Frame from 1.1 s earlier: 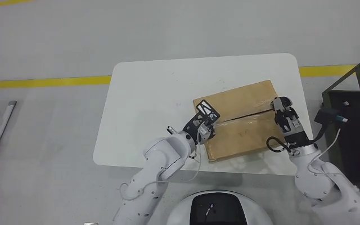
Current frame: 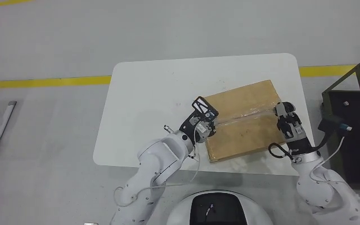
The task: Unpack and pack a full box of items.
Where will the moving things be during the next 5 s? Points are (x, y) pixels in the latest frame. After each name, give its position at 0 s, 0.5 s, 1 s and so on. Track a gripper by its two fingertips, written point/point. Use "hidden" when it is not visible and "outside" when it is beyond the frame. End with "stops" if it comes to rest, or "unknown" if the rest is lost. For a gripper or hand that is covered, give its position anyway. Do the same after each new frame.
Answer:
robot's left gripper: (217, 114)/(218, 114) (225, 120)/(225, 121) (222, 121)/(222, 122) (222, 121)/(223, 122) (209, 105)/(234, 132) (167, 95)/(203, 116) (147, 95)/(185, 111) (153, 94)/(190, 111) (157, 93)/(194, 111) stops
robot's right gripper: (278, 102)/(278, 102) (277, 103)/(277, 103) (274, 103)/(275, 103) (296, 96)/(303, 98) (319, 90)/(319, 90) (265, 106)/(265, 106) (215, 123)/(215, 123) (238, 120)/(238, 120) (259, 115)/(259, 115) (294, 103)/(294, 103) (276, 121)/(276, 121)

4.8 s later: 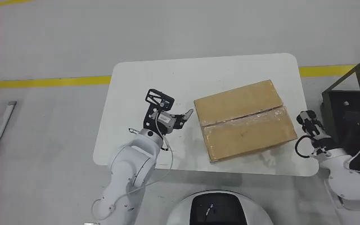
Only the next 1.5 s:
brown cardboard box: (243, 120) (232, 122) (221, 124) (213, 125)
robot's left gripper: (158, 94)/(195, 112) (155, 92)/(193, 109) (146, 102)/(185, 118) (146, 102)/(185, 118)
robot's right gripper: (302, 112)/(302, 112) (262, 121)/(263, 121) (290, 117)/(290, 116) (275, 131)/(310, 112)

